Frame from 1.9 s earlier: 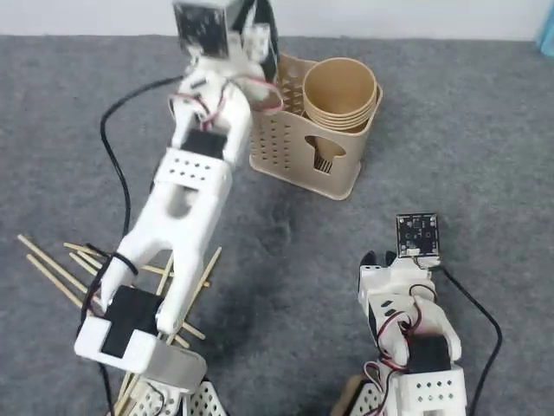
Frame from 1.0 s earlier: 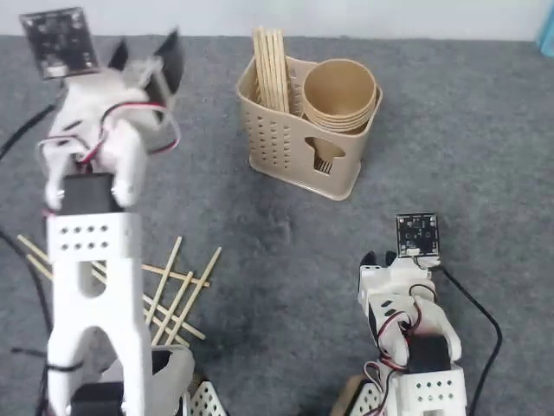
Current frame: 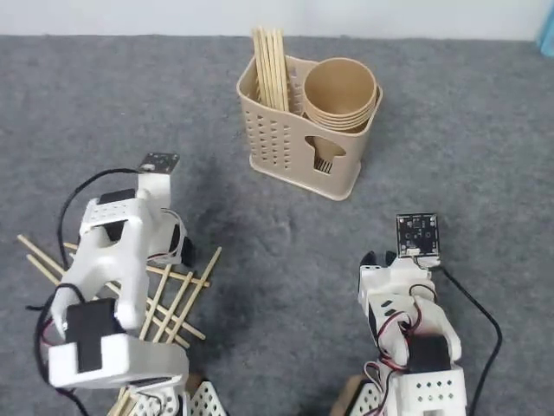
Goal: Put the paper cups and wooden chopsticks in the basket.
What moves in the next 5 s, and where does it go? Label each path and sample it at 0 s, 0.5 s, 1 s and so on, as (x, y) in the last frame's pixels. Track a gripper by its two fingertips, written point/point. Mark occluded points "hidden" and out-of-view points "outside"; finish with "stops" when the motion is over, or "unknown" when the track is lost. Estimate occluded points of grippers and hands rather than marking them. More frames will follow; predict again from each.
wooden chopstick: (271, 85) (271, 85) (271, 85) (271, 85) (271, 85) (271, 85) hidden hidden (262, 95) stops
wooden chopstick: (160, 290) (146, 279) (129, 237) (134, 198) (158, 82) (257, 22) (258, 69) (258, 82) (259, 95) stops
left gripper: (161, 257)/(188, 258) (154, 236)/(166, 237) (135, 186)/(143, 187) (130, 153)/(139, 152) (151, 49)/(161, 45) (220, 0)/(233, 0) (238, 14)/(251, 10) (204, 102)/(229, 101) (170, 190)/(208, 192) (168, 232)/(200, 235) (174, 262)/(196, 266)

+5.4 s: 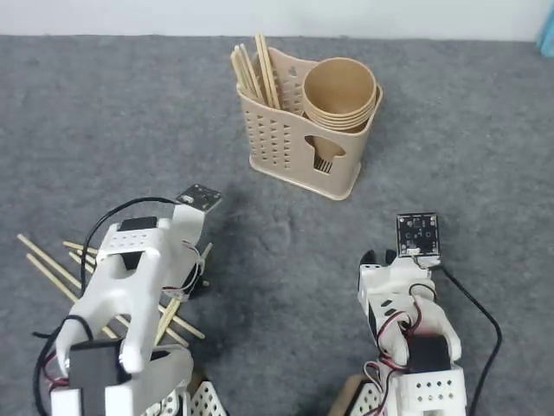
wooden chopstick: (162, 322) (156, 286) (147, 217) (167, 192) (147, 117) (180, 32) hidden hidden (267, 113) stops
wooden chopstick: (181, 296) (171, 267) (153, 194) (155, 141) (132, 81) (175, 20) (226, 28) (259, 71) (274, 89) stops
left gripper: (178, 286)/(192, 290) (170, 254)/(182, 258) (147, 173)/(158, 174) (143, 124)/(155, 121) (111, 60)/(126, 53) (142, 12)/(157, 9) (189, 13)/(210, 13) (224, 31)/(254, 32) (183, 14)/(232, 11) (79, 154)/(122, 135) (81, 224)/(115, 203)

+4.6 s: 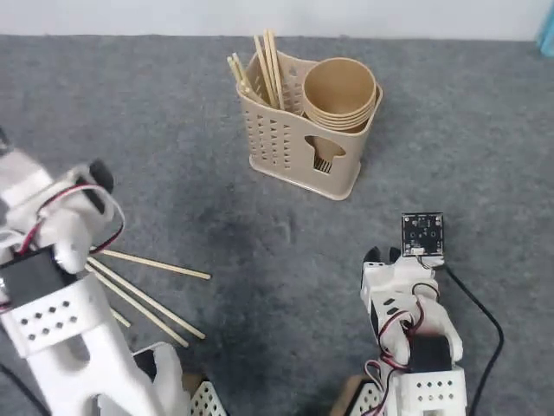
wooden chopstick: (141, 295) (141, 295) (141, 295) (141, 295) (140, 284) (136, 256) (133, 228) (144, 168) (158, 100) (184, 45) (251, 52)
wooden chopstick: (129, 299) (129, 299) (129, 299) (129, 299) (128, 288) (125, 259) (122, 231) (135, 170) (151, 102) (180, 47) (247, 56)
left gripper: (59, 182)/(100, 160) (87, 234)/(119, 214) (73, 232)/(104, 214) (80, 247)/(97, 236) (82, 245)/(90, 237) (76, 215)/(85, 207) (70, 185)/(79, 178) (73, 128)/(85, 120) (78, 64)/(93, 56) (107, 10)/(124, 4) (213, 8)/(224, 7)

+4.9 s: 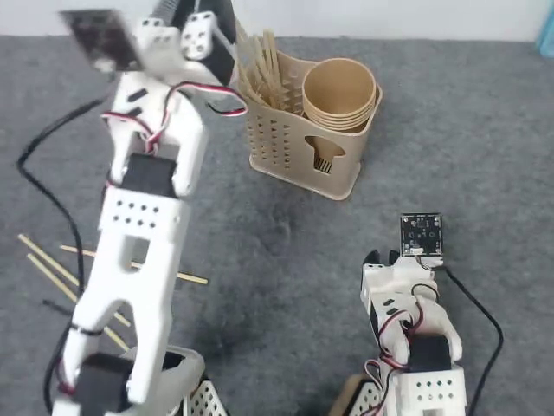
wooden chopstick: (247, 43) (269, 85) (264, 91) stops
wooden chopstick: (242, 49) (267, 87) (272, 85) stops
wooden chopstick: (74, 281) (74, 281) hidden (74, 281) (74, 281) (79, 280) (86, 280) (94, 279) (100, 238) (107, 198) (138, 139)
wooden chopstick: (80, 303) (80, 303) hidden hidden hidden hidden hidden (74, 282) (79, 234) (85, 187) (121, 124)
left gripper: (206, 0)/(217, 0) (240, 38)/(253, 36) (153, 53)/(191, 37) (57, 151)/(95, 127) (19, 244)/(46, 220) (19, 266)/(39, 247) (16, 268)/(30, 255) (13, 270)/(20, 263) (16, 212)/(25, 203) (19, 153)/(30, 144) (56, 95)/(71, 84)

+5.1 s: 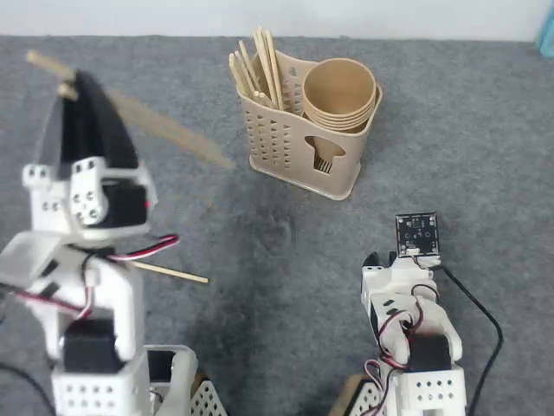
wooden chopstick: (145, 127) (198, 112) (250, 144) (224, 146) (226, 146) (226, 146) (226, 146) (226, 146) (226, 146) (226, 146) (227, 153)
wooden chopstick: (130, 110) (212, 25) (260, 42) (269, 61) (279, 85) (286, 86) (293, 88) stops
left gripper: (66, 83)/(81, 72) (144, 0)/(160, 0) (222, 0)/(235, 0) (238, 5)/(255, 5) (231, 29)/(280, 30) (171, 123)/(204, 120) (111, 216)/(129, 210) (74, 272)/(84, 264) stops
right gripper: (375, 251)/(392, 251) (375, 251)/(392, 251) (375, 251)/(392, 251) (375, 251)/(392, 251) (375, 251)/(392, 251) (341, 248)/(358, 245) (308, 245)/(325, 239) (267, 226)/(286, 217) (245, 206)/(265, 192) (251, 188)/(267, 176) (254, 188)/(262, 182)

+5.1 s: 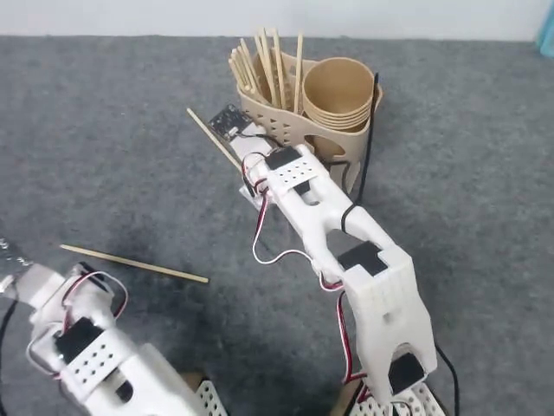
wooden chopstick: (228, 154) (258, 200) (283, 233) (296, 249) (310, 264) (313, 270) (314, 270) hidden (319, 270) stops
right gripper: (255, 188)/(261, 183) (291, 233)/(297, 226) (311, 260)/(318, 252) (297, 255)/(307, 246) (284, 251)/(297, 239) (273, 245)/(285, 234) (268, 243)/(279, 233) (264, 245)/(273, 236) (266, 237)/(272, 231) (279, 225)/(285, 219) (290, 105)/(299, 102)

